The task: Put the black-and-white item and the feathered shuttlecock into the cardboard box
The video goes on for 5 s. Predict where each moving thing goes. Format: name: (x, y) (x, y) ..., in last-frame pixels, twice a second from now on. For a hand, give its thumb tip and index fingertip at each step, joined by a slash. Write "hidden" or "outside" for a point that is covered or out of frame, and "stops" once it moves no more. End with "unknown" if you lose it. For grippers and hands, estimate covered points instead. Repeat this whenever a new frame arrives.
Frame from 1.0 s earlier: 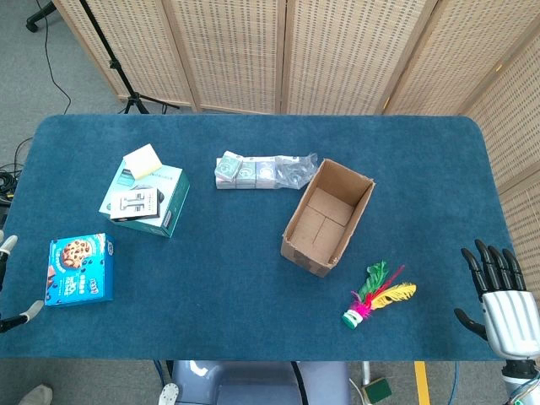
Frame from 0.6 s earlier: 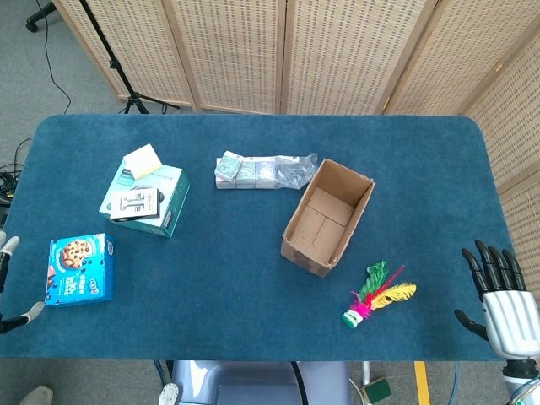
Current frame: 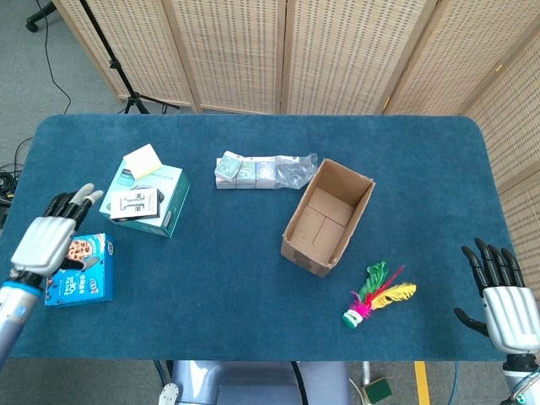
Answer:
small black-and-white box: (135, 204) (135, 204) (135, 204) (138, 202) (142, 195) (161, 194) (225, 202) (291, 210) (323, 215) (336, 218) (336, 219)
left robot hand: (98, 259)/(102, 192) (129, 227)/(137, 170) (140, 227)/(148, 179) (142, 224)/(149, 181) (146, 219)/(155, 176) (164, 218)/(176, 174) (227, 225)/(240, 181) (289, 229)/(300, 178) (310, 225)/(323, 157) (247, 207)/(259, 135) (134, 224)/(137, 154)
right robot hand: (456, 309)/(463, 247) (457, 307)/(466, 246) (458, 306)/(467, 245) (458, 306)/(468, 244) (460, 307)/(470, 245) (461, 307)/(472, 244) (463, 307)/(475, 244) (466, 305)/(480, 242) (471, 303)/(487, 240) (466, 305)/(480, 242) (452, 313)/(452, 252)

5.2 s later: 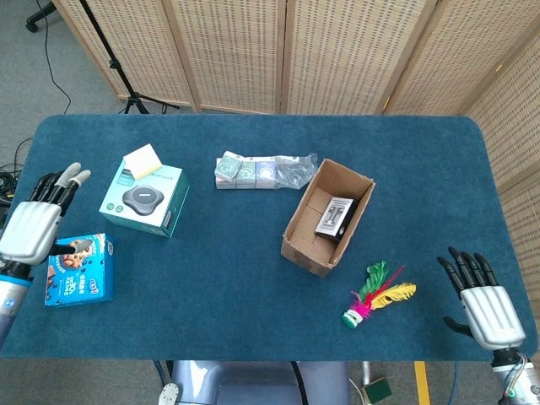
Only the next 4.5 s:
colourful feathered shuttlecock: (376, 295) (376, 295) (376, 295) (384, 297) (406, 278) (408, 230) (371, 204) (338, 210) (310, 222) (310, 222)
left robot hand: (91, 242)/(89, 172) (51, 274)/(27, 205) (49, 273)/(25, 203) (51, 273)/(29, 203) (55, 273)/(34, 203) (57, 272)/(36, 203) (58, 272)/(38, 203) (59, 272)/(39, 204) (59, 274)/(40, 206) (59, 277)/(40, 209)
right robot hand: (445, 318)/(438, 258) (398, 339)/(366, 300) (372, 321)/(343, 294) (376, 318)/(355, 297) (390, 298)/(371, 279) (388, 251)/(371, 230) (352, 227)/(336, 203) (343, 225)/(322, 193) (380, 230)/(358, 180) (428, 244)/(411, 184)

